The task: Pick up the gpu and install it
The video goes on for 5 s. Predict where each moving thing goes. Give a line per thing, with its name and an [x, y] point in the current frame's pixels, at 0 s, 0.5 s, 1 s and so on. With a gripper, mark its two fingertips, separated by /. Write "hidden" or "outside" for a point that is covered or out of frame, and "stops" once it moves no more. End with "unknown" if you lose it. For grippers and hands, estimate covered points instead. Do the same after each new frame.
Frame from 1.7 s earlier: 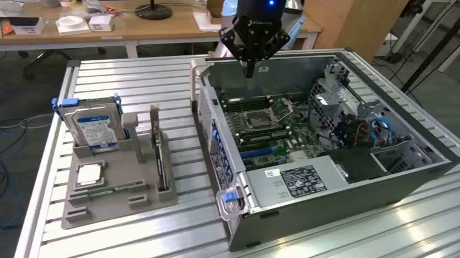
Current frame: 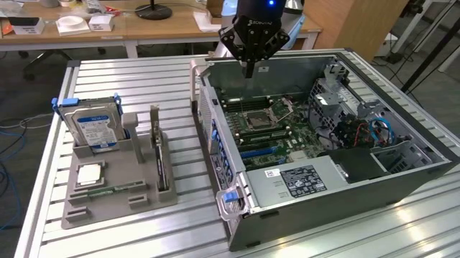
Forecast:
gripper: [252, 87]/[252, 87] [252, 87]/[252, 87] [252, 87]/[252, 87] [249, 87]/[249, 87] [248, 87]/[248, 87] [246, 87]/[246, 87] [245, 87]/[245, 87] [243, 87]/[243, 87] [241, 87]/[241, 87] [239, 88]/[238, 88] [237, 88]/[236, 88]

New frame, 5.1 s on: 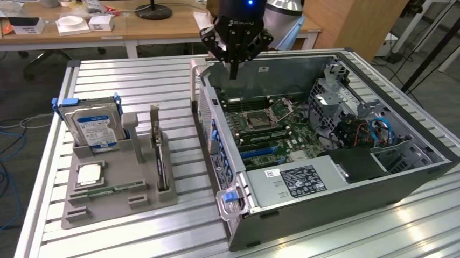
gripper: [236, 88]/[236, 88] [234, 88]/[234, 88] [232, 88]/[232, 88] [230, 88]/[230, 88] [229, 88]/[228, 88] [227, 88]/[227, 88] [226, 88]/[225, 88] [224, 88]/[224, 88] [222, 88]/[222, 88] [220, 88]/[220, 88] [218, 88]/[218, 88]

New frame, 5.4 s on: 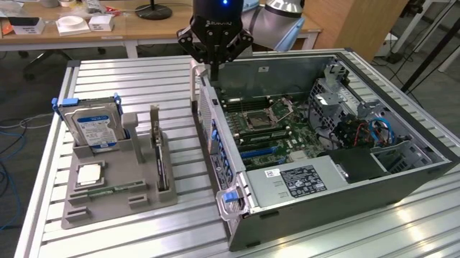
gripper: [217, 88]/[217, 88] [215, 89]/[215, 89] [213, 89]/[213, 89] [211, 89]/[211, 89] [209, 89]/[209, 89] [207, 89]/[207, 89] [205, 89]/[205, 89] [203, 89]/[203, 89] [201, 89]/[201, 89] stops

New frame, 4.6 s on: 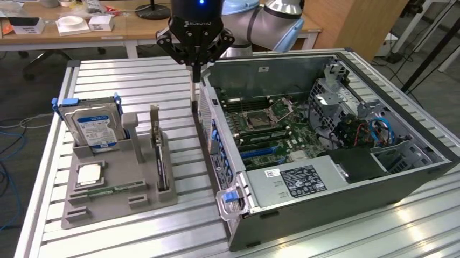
gripper: [199, 89]/[199, 89] [197, 89]/[197, 89] [195, 90]/[194, 90] [193, 90]/[192, 90] [190, 90]/[190, 90] [188, 90]/[188, 90] [186, 90]/[186, 90] [184, 90]/[183, 90] [181, 90]/[181, 90] [178, 90]/[178, 90] [176, 90]/[176, 90]

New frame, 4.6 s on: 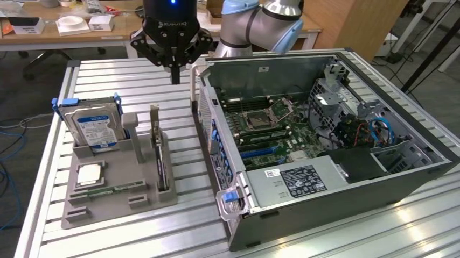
gripper: [178, 90]/[178, 90] [176, 90]/[175, 90] [173, 91]/[173, 91] [171, 91]/[171, 91] [169, 91]/[169, 91] [166, 91]/[166, 91] [163, 91]/[163, 91] [160, 91]/[160, 92] stops

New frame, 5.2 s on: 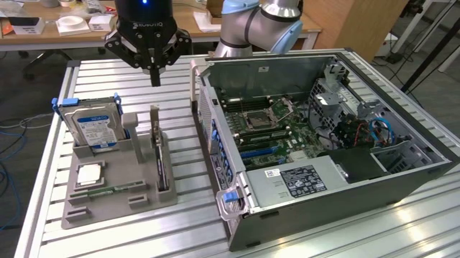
gripper: [158, 92]/[157, 92] [162, 91]/[153, 92] [167, 91]/[148, 92] stops

